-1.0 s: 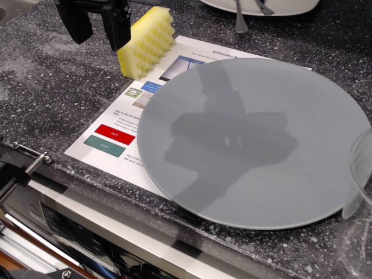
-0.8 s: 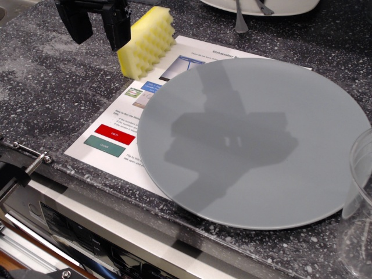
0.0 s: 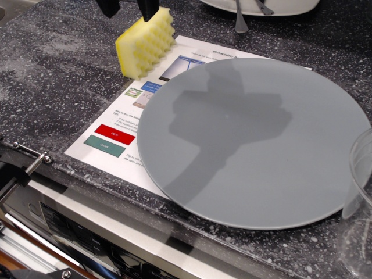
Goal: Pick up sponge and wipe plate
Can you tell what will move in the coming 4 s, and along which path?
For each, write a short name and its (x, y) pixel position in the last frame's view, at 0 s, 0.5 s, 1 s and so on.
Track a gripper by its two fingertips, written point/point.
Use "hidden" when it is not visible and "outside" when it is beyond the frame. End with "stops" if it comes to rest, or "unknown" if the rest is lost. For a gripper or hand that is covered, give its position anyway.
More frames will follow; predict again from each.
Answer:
yellow sponge: (146, 43) (146, 43) (146, 43) (146, 43) (148, 44) (164, 40) (186, 38) (186, 76) (189, 96)
black robot gripper: (112, 16)/(147, 20) (124, 23)/(159, 28) (126, 27)/(160, 34) (123, 33)/(157, 42) (129, 44)/(159, 55) (146, 40)/(170, 49) (167, 38)/(192, 47) (165, 75)/(189, 85) (166, 101)/(191, 112)

